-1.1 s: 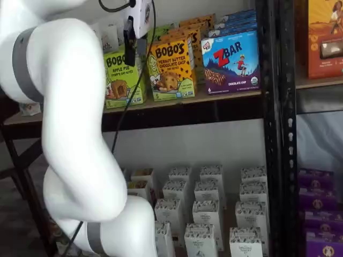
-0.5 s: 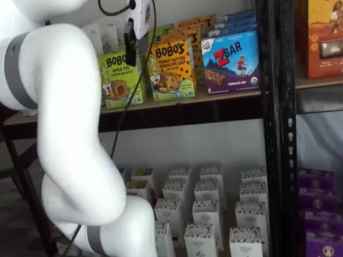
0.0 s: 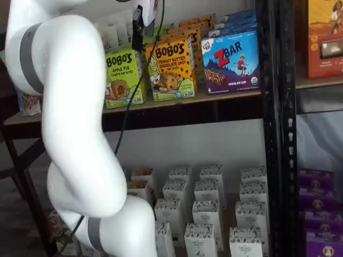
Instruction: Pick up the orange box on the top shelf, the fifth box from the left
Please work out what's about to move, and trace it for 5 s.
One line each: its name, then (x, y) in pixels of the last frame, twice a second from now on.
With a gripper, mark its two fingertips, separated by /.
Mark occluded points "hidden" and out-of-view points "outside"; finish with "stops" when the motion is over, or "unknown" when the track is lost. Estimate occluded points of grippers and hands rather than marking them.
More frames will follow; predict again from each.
gripper: (138, 48)/(149, 35) (152, 43)/(161, 29) (164, 51)/(172, 35) (164, 56)/(172, 41) (167, 59)/(174, 45) (167, 61)/(174, 48) (170, 62)/(176, 50) (171, 65)/(178, 53) (171, 66)/(177, 54) stops

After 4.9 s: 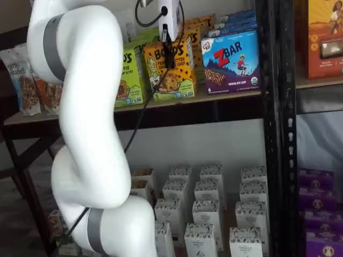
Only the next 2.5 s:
orange Bobo's peanut butter chocolate chip box: (171, 69) (170, 68) (170, 68) (171, 68) (169, 70) (158, 70)
gripper: (171, 65)/(176, 57) (170, 65)/(175, 57) (170, 65)/(174, 58) (171, 64)/(173, 60) (170, 65)/(172, 60) (156, 64)/(160, 61)

